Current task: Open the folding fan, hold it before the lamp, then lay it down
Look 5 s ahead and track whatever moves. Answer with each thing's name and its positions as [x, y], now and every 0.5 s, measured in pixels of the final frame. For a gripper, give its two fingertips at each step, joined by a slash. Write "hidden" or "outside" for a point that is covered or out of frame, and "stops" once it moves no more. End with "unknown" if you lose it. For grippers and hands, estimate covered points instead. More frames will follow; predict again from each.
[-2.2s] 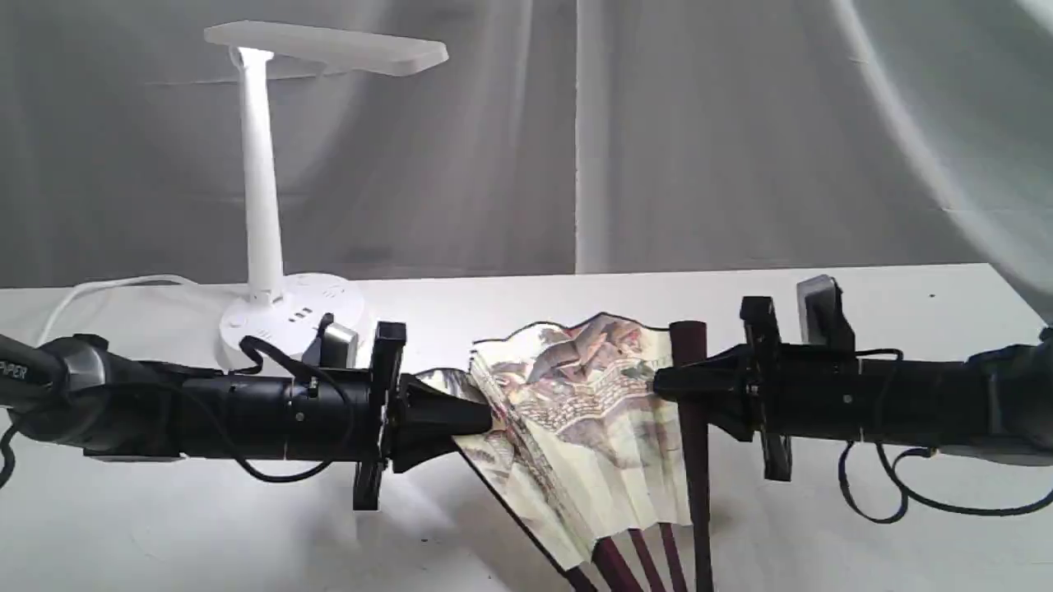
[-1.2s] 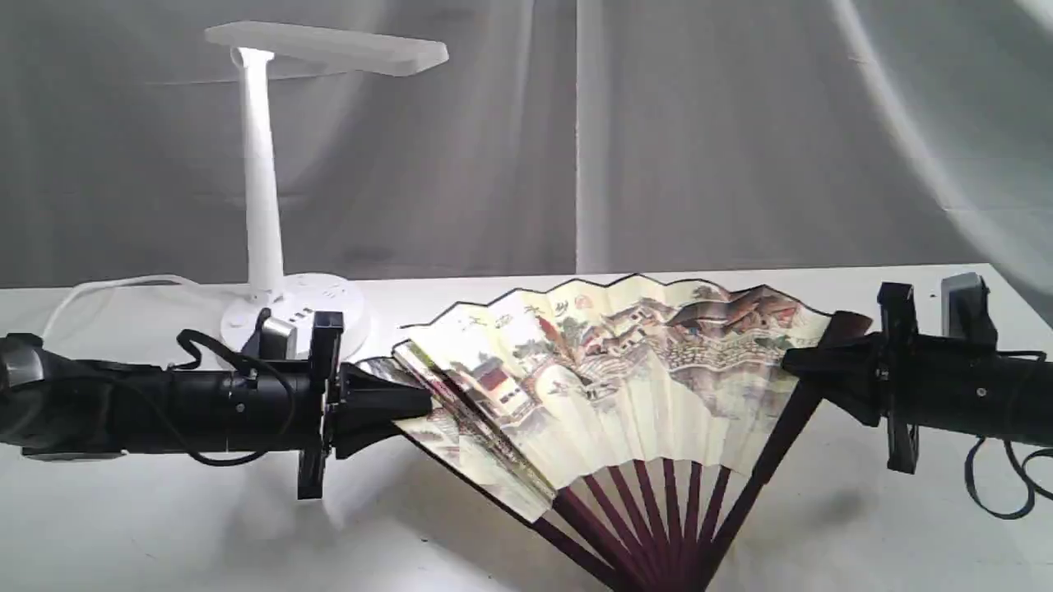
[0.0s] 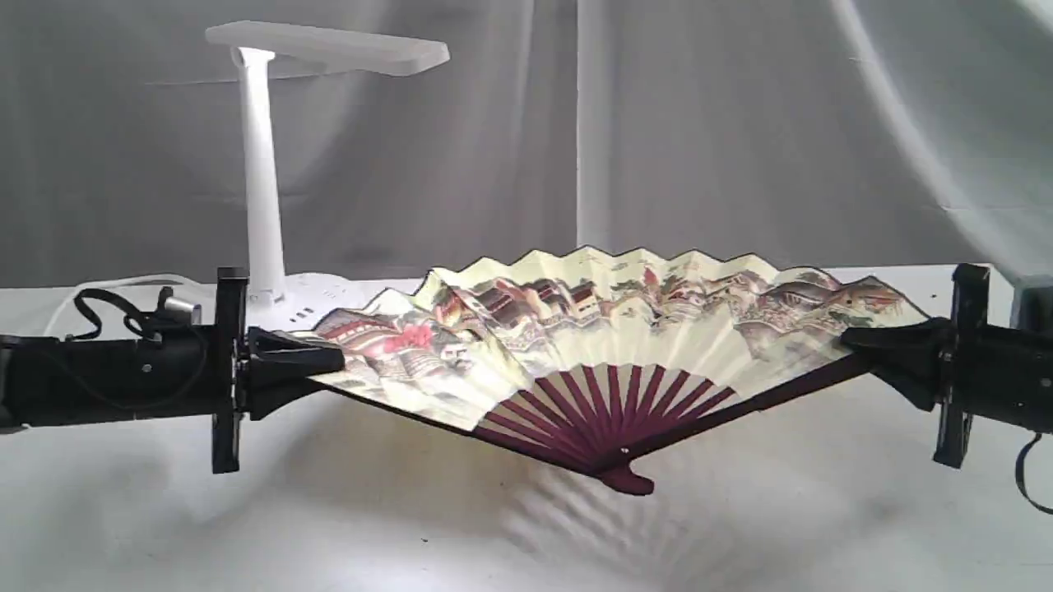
painted folding fan: [604, 352] [596, 339] [580, 310] [564, 281] [550, 250] [544, 212] [538, 173] [535, 151] [536, 164] [562, 267] [574, 363]
robot's left gripper: [343, 365]/[343, 363] [323, 341]/[323, 338] [266, 358]/[266, 356] [248, 340]/[248, 337] [240, 309]/[240, 306] [222, 261]/[222, 257] [204, 223]/[204, 220] [193, 201]/[192, 198] [195, 221]/[195, 218] [222, 332]/[222, 329] [254, 441]/[254, 438]
robot's right gripper: [845, 341]/[845, 345] [844, 334]/[844, 339] [857, 336]/[856, 342] [859, 327]/[858, 336] [884, 245]/[884, 252] [901, 207]/[899, 216] [910, 177]/[908, 186] [922, 143]/[920, 153] [920, 149]/[918, 159] [904, 227]/[904, 235] [897, 340]/[898, 347]

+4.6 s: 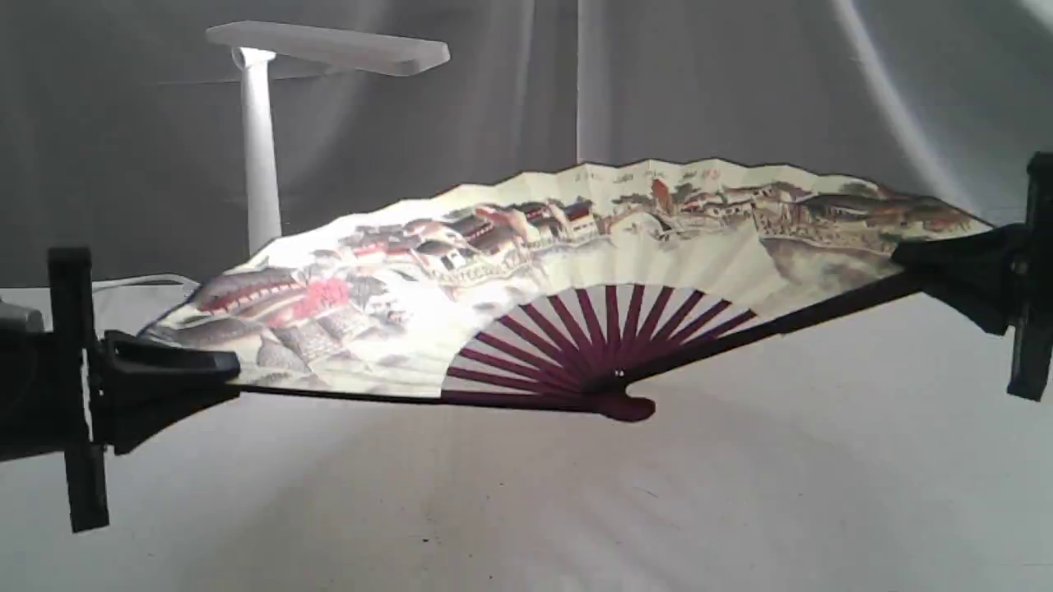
painted folding fan: [568, 288] [576, 381] [570, 432] [571, 455] [596, 450] [605, 449] stops
robot's left gripper: [233, 368]/[233, 365] [256, 454]/[256, 451] [251, 510]/[252, 507] [259, 539]/[260, 534] [232, 556]/[250, 500] [199, 552]/[234, 496] [162, 487]/[199, 450] [85, 410]/[86, 410] [74, 382]/[74, 382] [79, 384]/[79, 384] [85, 414]/[85, 414]
robot's right gripper: [902, 255]/[902, 262] [895, 357]/[897, 364] [868, 445]/[870, 451] [866, 449]/[867, 455] [878, 442]/[886, 467] [857, 429]/[904, 497] [1002, 450]/outside [959, 316]/[993, 315] [1017, 181]/[1017, 182] [821, 92]/[821, 92] [998, 308]/[998, 308]

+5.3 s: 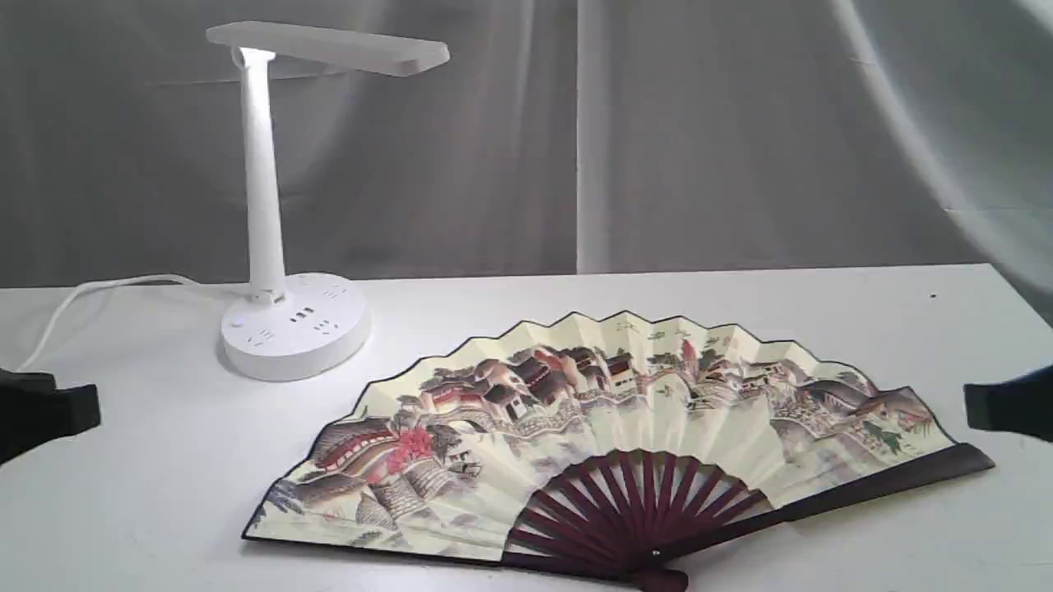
robot's left gripper: [42, 377]/[43, 377] outside [97, 472]/[97, 472] outside outside outside outside outside outside outside outside

